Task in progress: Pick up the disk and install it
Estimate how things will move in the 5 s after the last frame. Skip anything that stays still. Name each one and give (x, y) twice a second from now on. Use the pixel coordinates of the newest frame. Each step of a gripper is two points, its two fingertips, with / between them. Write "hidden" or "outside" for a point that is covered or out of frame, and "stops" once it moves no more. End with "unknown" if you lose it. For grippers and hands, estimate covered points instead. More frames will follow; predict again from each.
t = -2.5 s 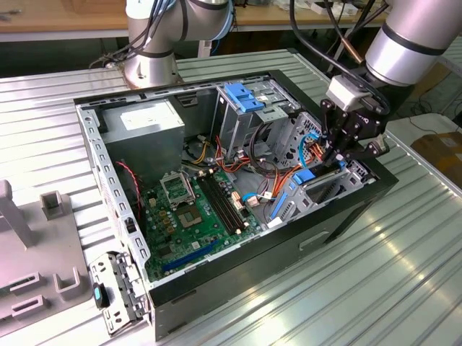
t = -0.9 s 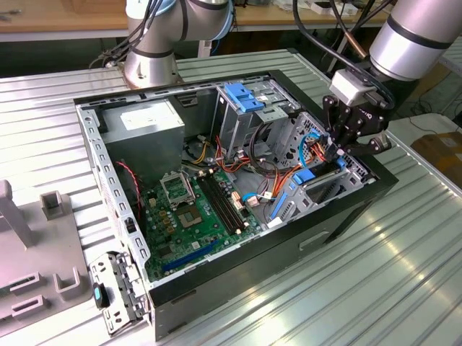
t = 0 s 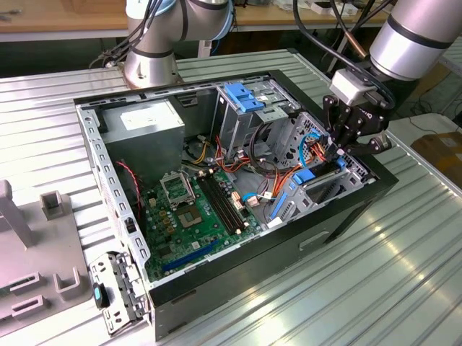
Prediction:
gripper: (332, 156)/(332, 156) (332, 155)/(333, 156) (332, 155)/(333, 155) (337, 148)/(337, 149) (341, 142)/(341, 142) (341, 137)/(341, 138) (335, 133)/(335, 133) (330, 132)/(330, 132) (329, 131)/(331, 134) (324, 130)/(331, 138) (324, 137)/(327, 139)

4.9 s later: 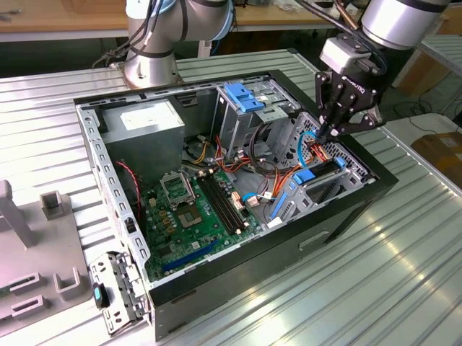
gripper: (325, 136)/(327, 139) (326, 139)/(329, 142) (328, 147)/(331, 150) (329, 148)/(332, 151) (326, 150)/(329, 152) (327, 153)/(330, 156) (326, 155)/(329, 158) stops

